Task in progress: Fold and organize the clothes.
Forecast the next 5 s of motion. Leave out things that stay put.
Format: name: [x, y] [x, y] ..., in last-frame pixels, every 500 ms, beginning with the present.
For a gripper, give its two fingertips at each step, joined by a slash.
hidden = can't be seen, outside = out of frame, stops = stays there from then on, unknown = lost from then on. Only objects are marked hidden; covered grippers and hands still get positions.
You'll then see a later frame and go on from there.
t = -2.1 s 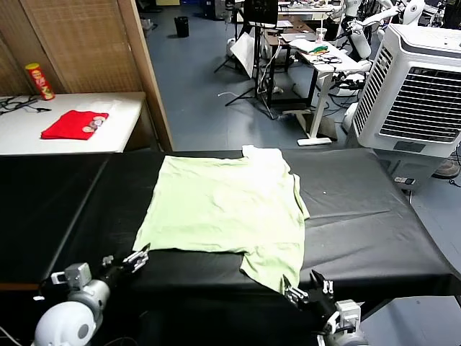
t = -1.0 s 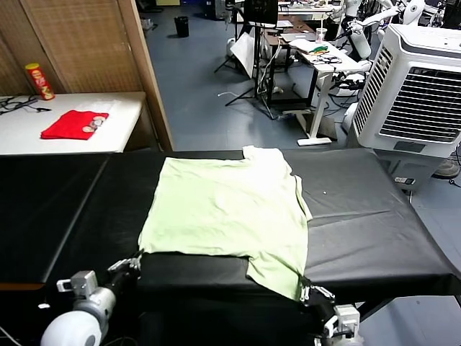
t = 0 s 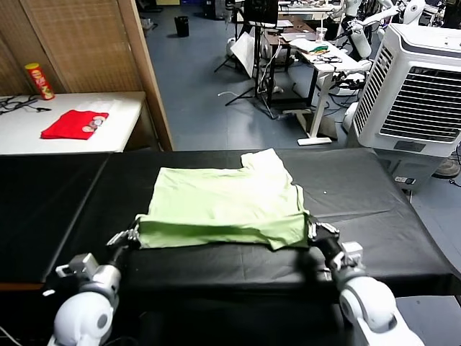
light green shirt: [225, 204] [225, 203] [225, 203] [225, 206] [222, 217] [218, 229] stops
robot's left gripper: [139, 219]/[141, 219] [132, 221]/[143, 219] [127, 239]/[151, 233] [136, 242]/[142, 241] [125, 251]/[128, 250] [105, 273]/[123, 272] [105, 230]/[135, 228] [136, 191]/[160, 188] [144, 184]/[167, 181] [146, 186]/[164, 183] [152, 185]/[154, 185]
robot's right gripper: [300, 206]/[298, 207] [303, 209]/[285, 214] [307, 232]/[284, 240] [299, 243]/[296, 244] [303, 262]/[301, 262] [316, 262]/[289, 271] [317, 197]/[290, 204] [295, 163]/[272, 166] [280, 163]/[260, 166] [275, 171]/[260, 172] [268, 166]/[266, 167]

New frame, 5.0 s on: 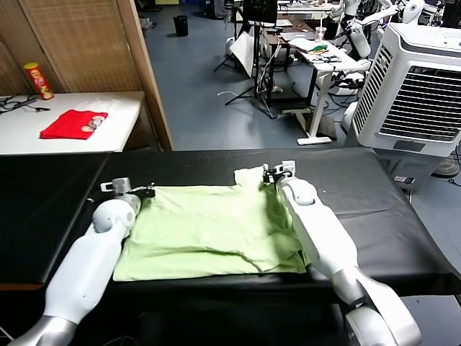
light green shirt: [218, 229] [214, 226] [211, 231] [211, 238] [211, 245] [211, 246] [211, 246] [210, 245] stops
robot's left gripper: [152, 185]/[154, 185] [141, 180]/[143, 180] [129, 193]/[131, 193] [123, 219]/[125, 219] [123, 234]/[126, 234] [123, 241]/[133, 241] [113, 226]/[140, 223] [121, 226]/[143, 222] [127, 222]/[129, 222] [113, 220]/[135, 218] [111, 250]/[137, 244]
robot's right gripper: [268, 166]/[266, 167] [278, 163]/[276, 163] [292, 187]/[290, 188] [289, 211]/[287, 211] [290, 226]/[288, 226] [298, 225]/[282, 231] [295, 196]/[271, 203] [285, 200]/[270, 204] [279, 203]/[277, 203] [293, 206]/[271, 211] [295, 207]/[270, 213]

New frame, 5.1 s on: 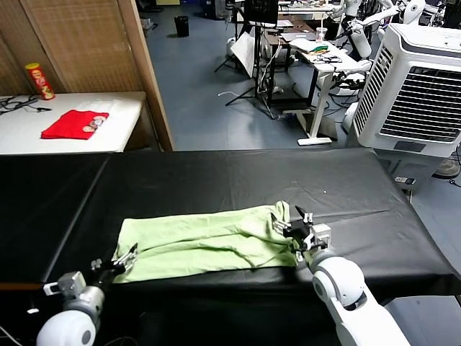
light green shirt: [207, 244] [183, 241] [166, 238] [182, 236] [193, 236] [197, 238] [199, 239] [198, 239] [186, 235] [170, 232] [121, 219]
robot's left gripper: [114, 253]/[139, 247] [125, 251]/[128, 250] [70, 229]/[74, 229] [144, 227]/[147, 227] [209, 226]/[212, 226] [214, 226]/[230, 223] [161, 226]/[186, 223] [142, 235]/[164, 227] [156, 239]/[167, 230] [148, 229]/[150, 228] [79, 204]/[82, 205]
robot's right gripper: [295, 207]/[270, 213] [295, 205]/[270, 211] [297, 206]/[271, 211] [309, 210]/[282, 214] [313, 213]/[286, 216] [292, 210]/[267, 216] [252, 211]/[229, 223] [253, 205]/[229, 215] [258, 199]/[233, 208] [264, 199]/[239, 208] [273, 200]/[247, 209]

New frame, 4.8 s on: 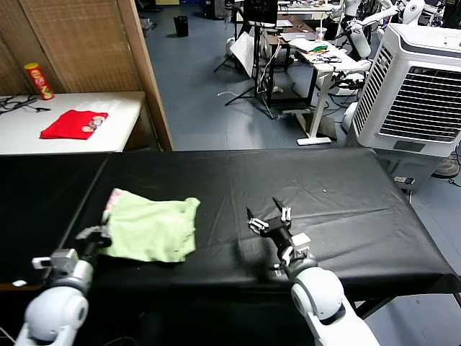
light green shirt: [149, 227] [97, 212] [124, 217] [157, 231] [161, 234] [161, 234] [161, 234] [161, 234] [180, 227] [200, 225] [200, 225]
robot's left gripper: [110, 218]/[113, 218] [64, 186]/[67, 187] [150, 208]/[153, 208] [186, 219]/[204, 225] [164, 213]/[194, 222] [158, 216]/[188, 224] [153, 218]/[183, 225] [152, 219]/[182, 226] [152, 221]/[182, 227] [145, 229]/[175, 232] [126, 252]/[157, 253]
robot's right gripper: [272, 200]/[246, 209] [272, 202]/[246, 211] [279, 208]/[252, 217] [261, 218]/[237, 228] [219, 231]/[196, 237] [213, 223]/[209, 224] [220, 225]/[213, 226] [210, 237]/[194, 240] [230, 216]/[228, 217] [273, 202]/[251, 215] [314, 247]/[284, 254]

